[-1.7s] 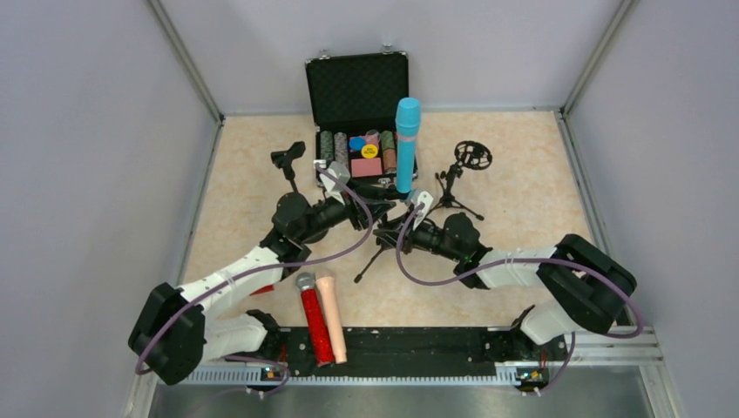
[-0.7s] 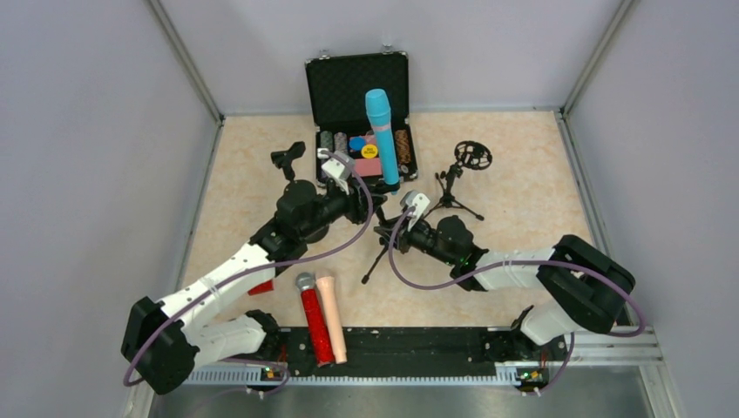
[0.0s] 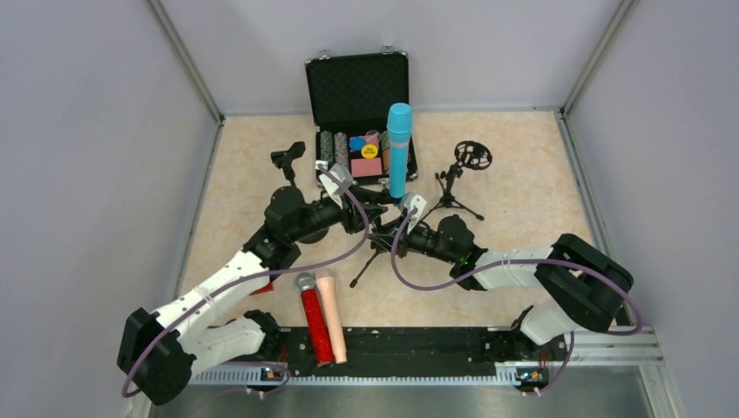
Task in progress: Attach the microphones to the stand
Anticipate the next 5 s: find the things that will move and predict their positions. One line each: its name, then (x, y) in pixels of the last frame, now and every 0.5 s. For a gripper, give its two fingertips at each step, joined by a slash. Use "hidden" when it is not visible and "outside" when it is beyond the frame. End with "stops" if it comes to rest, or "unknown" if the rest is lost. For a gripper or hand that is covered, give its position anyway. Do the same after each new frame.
blue microphone: (398, 149) (382, 141) (365, 132) (361, 121) (373, 125) (388, 126) (399, 123) (410, 120) (412, 115) (409, 108) (405, 101)
black tripod stand with clip: (380, 237) (381, 235) (383, 233) (382, 231) (382, 232) (380, 234) (378, 232) (374, 230) (373, 225) (372, 219) (372, 212)
robot's left gripper: (379, 194)/(386, 205) (375, 194)/(383, 205) (362, 186)/(373, 194) (353, 170)/(365, 176) (363, 175)/(373, 186) (367, 173)/(376, 186) (369, 171)/(378, 184) (374, 166)/(383, 179) (377, 150)/(387, 160) (377, 139)/(388, 148) (374, 140)/(385, 149)
robot's right gripper: (370, 233)/(371, 230) (370, 233)/(371, 230) (374, 228)/(376, 225) (379, 233)/(381, 231) (378, 237)/(379, 235) (377, 244)/(388, 231) (374, 234)/(393, 212) (375, 233)/(395, 211) (377, 232)/(397, 210) (386, 226)/(408, 206) (389, 224)/(411, 204)

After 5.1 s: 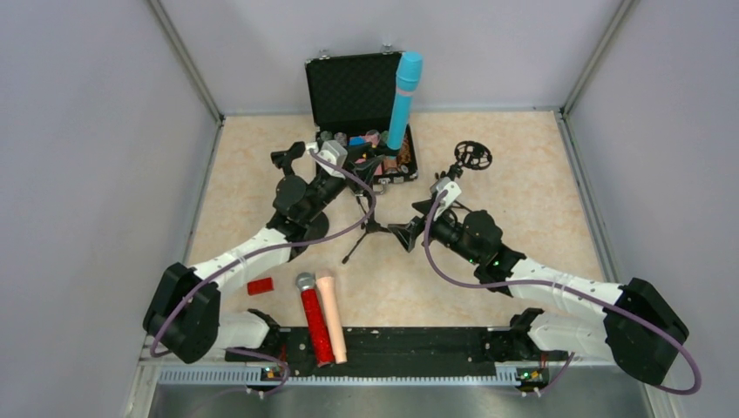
blue microphone: (404, 99) (401, 120) (401, 154) stops
robot's left gripper: (371, 144)/(382, 153) (364, 158)/(381, 173) (353, 158)/(378, 178) (349, 160)/(377, 181) (340, 157)/(370, 176) (345, 159)/(374, 178) (347, 162)/(375, 180) (348, 164)/(377, 181) (352, 166)/(379, 184) stops
robot's right gripper: (389, 224)/(411, 204) (389, 224)/(411, 204) (389, 224)/(411, 205) (388, 227)/(410, 207) (409, 209)/(430, 196) (443, 163)/(470, 158) (460, 164)/(472, 176) (454, 166)/(464, 183) (447, 153)/(456, 165) (437, 157)/(450, 166) (425, 161)/(446, 163)

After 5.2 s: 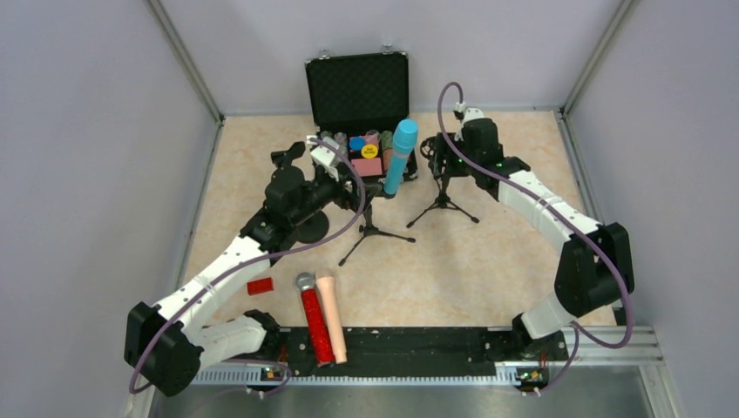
black tripod stand with ring shock mount: (441, 180) (446, 183) (454, 182) (465, 177) (463, 188) (454, 207) (445, 213) (439, 221) (438, 227) stops
robot's left gripper: (354, 167)/(380, 185) (354, 167)/(380, 185) (355, 168)/(380, 185) (356, 169)/(381, 186) (355, 173)/(380, 190) (352, 177)/(377, 193) (352, 178)/(376, 194) (350, 177)/(375, 194) (348, 177)/(374, 193) (345, 184)/(371, 199) (336, 191)/(363, 205)
robot's right gripper: (429, 165)/(450, 164) (440, 168)/(451, 167) (458, 156)/(470, 156) (471, 150)/(485, 149) (474, 166)/(487, 164) (459, 187)/(470, 185) (447, 191)/(459, 187) (438, 192)/(454, 186) (428, 196)/(461, 183) (422, 196)/(455, 184) (423, 200)/(456, 188)

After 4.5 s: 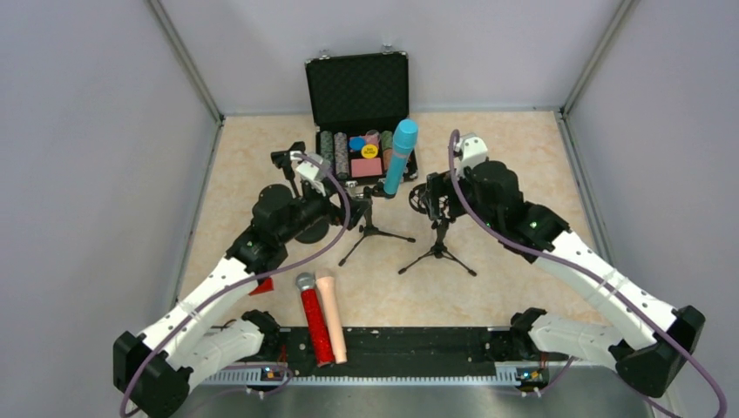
red glitter microphone: (315, 319) (315, 319) (315, 319) (315, 319) (315, 319) (315, 319) (315, 319) (315, 319) (314, 319) (313, 317) (314, 300)
robot's left gripper: (344, 185)/(370, 200) (336, 191)/(363, 205) (333, 198)/(360, 211) (317, 220)/(347, 225) (299, 251)/(329, 240) (290, 286)/(321, 271) (295, 310)/(323, 294) (295, 309)/(316, 299) (298, 305)/(314, 297) (300, 302)/(314, 297) (300, 280)/(314, 274)

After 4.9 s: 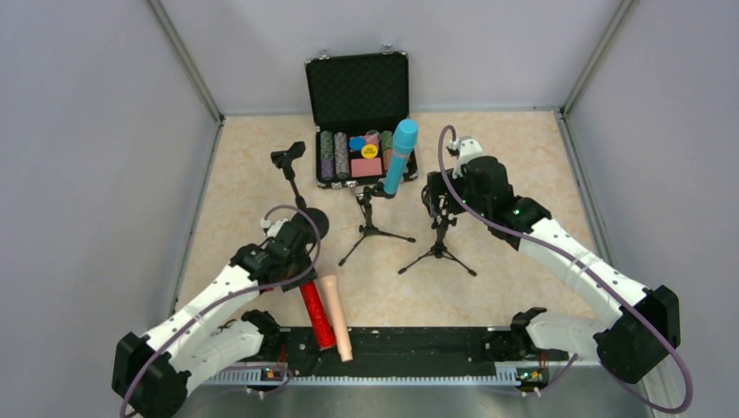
red glitter microphone: (313, 304) (319, 277) (327, 251) (340, 230) (364, 213) (387, 212) (398, 217) stops
robot's left gripper: (300, 283)/(314, 277) (305, 255)/(317, 248) (310, 232)/(320, 226) (324, 209)/(333, 205) (360, 186)/(369, 186) (389, 180)/(394, 183) (405, 187)/(410, 193) (405, 188)/(411, 193) (405, 186)/(411, 191) (400, 182)/(412, 191) (382, 196)/(397, 203)
robot's right gripper: (424, 199)/(455, 189) (424, 200)/(454, 190) (418, 198)/(447, 186) (409, 206)/(432, 189) (399, 218)/(413, 197) (390, 219)/(396, 201) (391, 217)/(391, 201) (390, 216)/(389, 207) (389, 215)/(388, 211) stops

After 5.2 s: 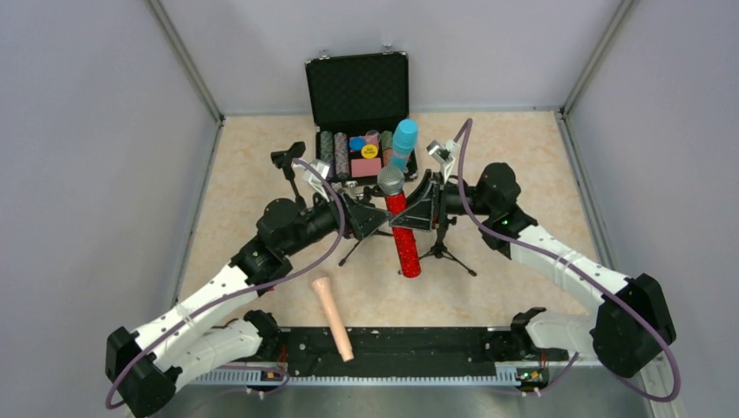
red glitter microphone: (401, 221) (406, 215) (414, 206) (431, 193) (443, 176) (448, 156) (451, 149) stops
robot's left gripper: (374, 205)/(390, 211) (346, 221)/(369, 224) (341, 233)/(366, 234) (341, 232)/(366, 233) (343, 231)/(368, 232) (345, 228)/(370, 229) (347, 230)/(371, 231) stops
robot's right gripper: (389, 220)/(389, 214) (394, 214)/(395, 207) (401, 205)/(406, 197) (422, 193)/(430, 184) (433, 167)/(444, 161) (439, 149)/(451, 144) (441, 143)/(454, 139) stops

